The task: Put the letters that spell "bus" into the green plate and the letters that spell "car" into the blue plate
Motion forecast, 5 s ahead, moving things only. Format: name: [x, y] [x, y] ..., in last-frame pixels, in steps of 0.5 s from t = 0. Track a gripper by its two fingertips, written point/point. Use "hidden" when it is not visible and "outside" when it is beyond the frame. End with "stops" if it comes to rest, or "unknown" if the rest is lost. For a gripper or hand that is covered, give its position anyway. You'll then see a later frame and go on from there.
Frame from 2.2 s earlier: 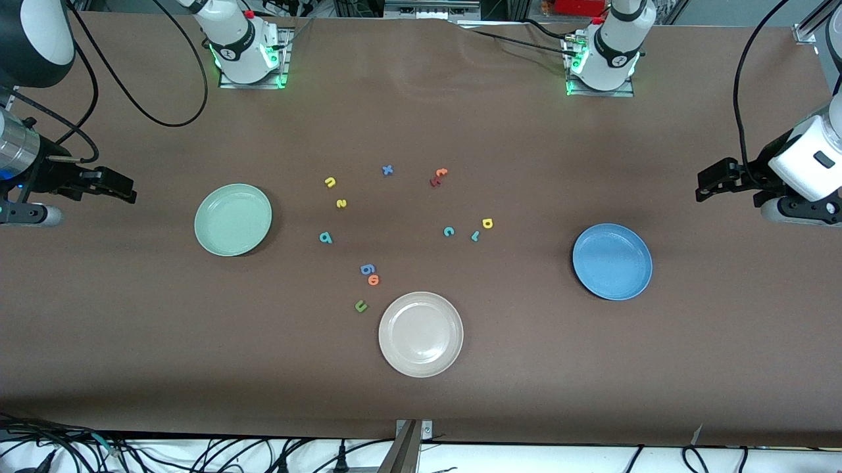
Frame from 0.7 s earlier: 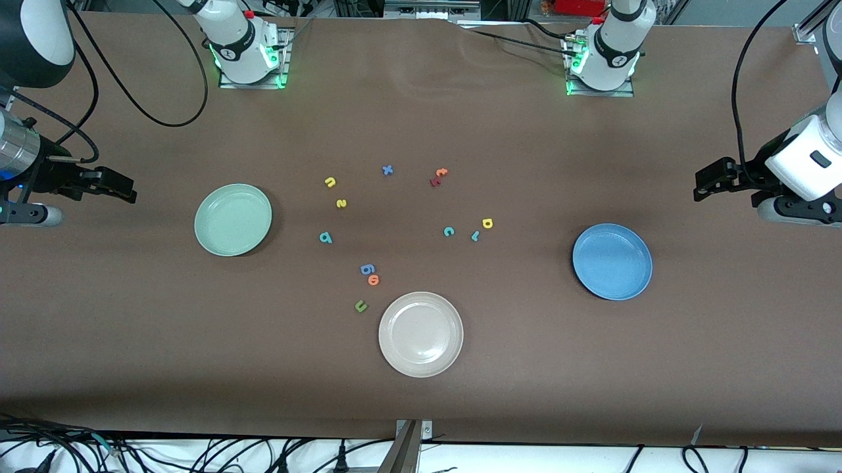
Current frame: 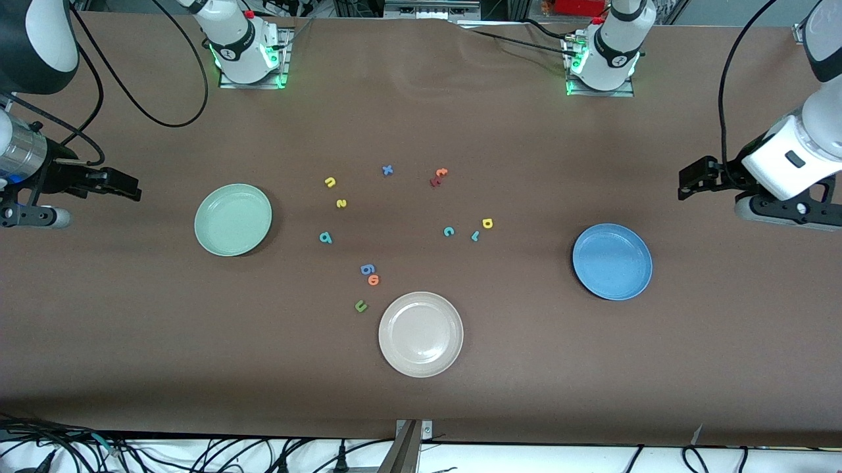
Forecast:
robot's left gripper: [682, 194]/[735, 202] [644, 196]/[694, 207] [558, 204]/[602, 218] [483, 220]/[522, 229] [461, 217]/[497, 223] [471, 214]/[505, 219] [474, 214]/[506, 218] [473, 216]/[501, 220] [479, 219]/[489, 220] [483, 222]/[493, 223] [540, 239]/[550, 242]
robot's right gripper: [90, 194]/[139, 196] [136, 189]/[182, 196] [222, 182]/[260, 198] [286, 168]/[315, 191] [309, 161]/[333, 184] [314, 162]/[335, 183] [322, 167]/[343, 187] [317, 171]/[338, 190] [317, 173]/[337, 192] [324, 174]/[341, 189] [331, 181]/[337, 186]

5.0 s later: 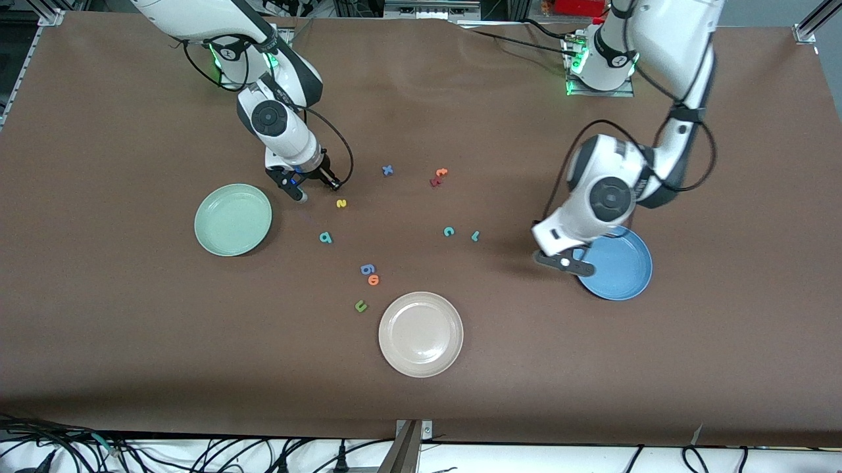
robot's left gripper: [548, 240]/[558, 243] [608, 247]/[619, 251] [589, 242]/[617, 254] [513, 229]/[548, 238] [467, 237]/[500, 245] [457, 234]/[489, 242] [460, 235]/[491, 242] [463, 233]/[490, 240] [469, 233]/[487, 237] [466, 230]/[480, 233] [473, 232]/[477, 233]
robot's right gripper: [331, 181]/[337, 186] [303, 188]/[310, 194] [236, 198]/[245, 202] [205, 200]/[214, 203] [207, 203]/[223, 207] [215, 199]/[246, 211] [278, 203]/[305, 222] [304, 217]/[327, 236] [328, 207]/[351, 227] [332, 199]/[355, 218] [336, 202]/[349, 212]

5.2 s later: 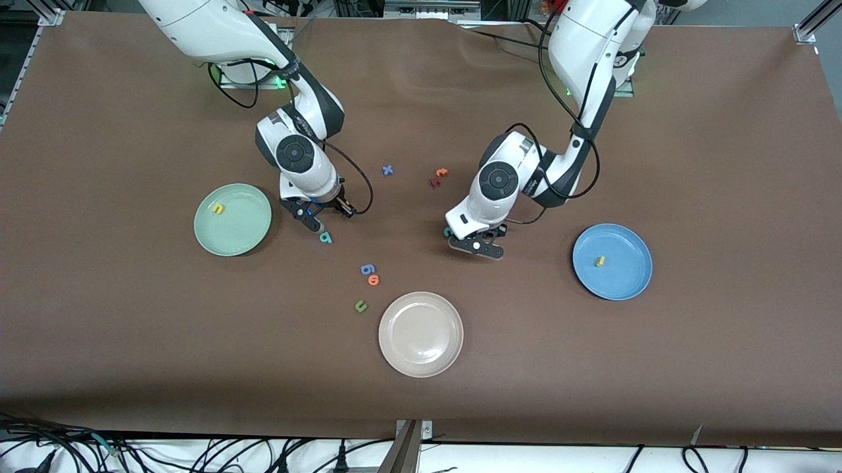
robot's left gripper: [473, 232]/[477, 233] [476, 234]/[479, 235] [524, 246]/[528, 247] [607, 254]/[611, 256] [607, 250]/[626, 260] [559, 241]/[593, 252] [483, 232]/[518, 237] [447, 235]/[480, 233] [433, 233]/[466, 231] [432, 231]/[463, 230] [438, 233]/[458, 232]
robot's right gripper: [339, 205]/[346, 210] [339, 205]/[345, 210] [292, 204]/[300, 210] [230, 209]/[239, 213] [235, 208]/[243, 211] [222, 207]/[247, 215] [258, 205]/[289, 221] [303, 217]/[327, 238] [314, 222]/[336, 244] stops

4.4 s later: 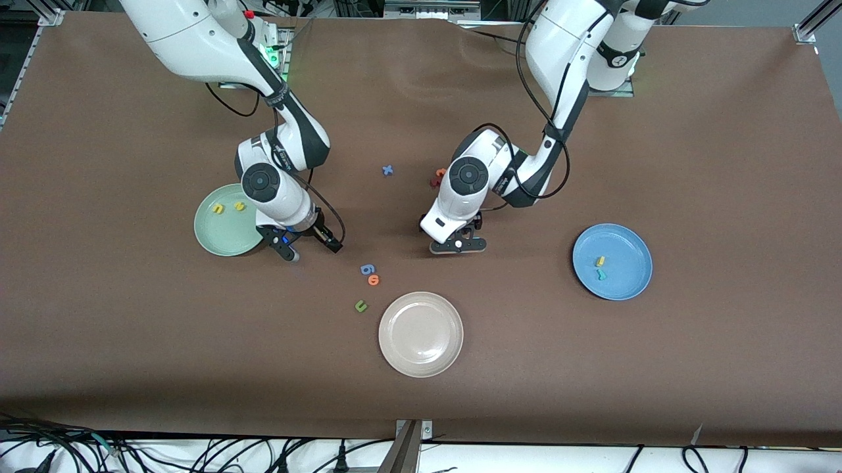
robot's left gripper: [431, 230]/[463, 229] [435, 232]/[460, 231] [441, 232]/[454, 231] [439, 229]/[449, 228] [463, 242]/[473, 243] [528, 259]/[539, 262] [595, 261]/[606, 265] [599, 257]/[625, 266] [613, 241]/[651, 255] [648, 203]/[696, 210] [699, 181]/[752, 183]
robot's right gripper: [316, 224]/[337, 245] [312, 228]/[333, 248] [315, 230]/[335, 250] [321, 233]/[336, 248] [325, 238]/[334, 247] [323, 238]/[332, 247] [283, 229]/[293, 238] [232, 228]/[245, 234] [226, 231]/[239, 236] [226, 230]/[241, 236] [207, 221]/[239, 234]

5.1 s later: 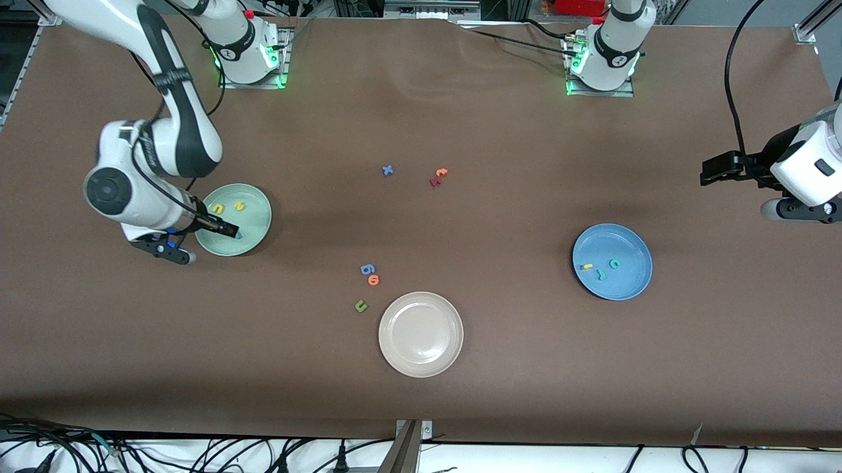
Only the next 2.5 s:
robot's right gripper: [199, 216]/[233, 229] [140, 197]/[182, 210] [105, 183]/[152, 194] [94, 186]/[141, 192] stops

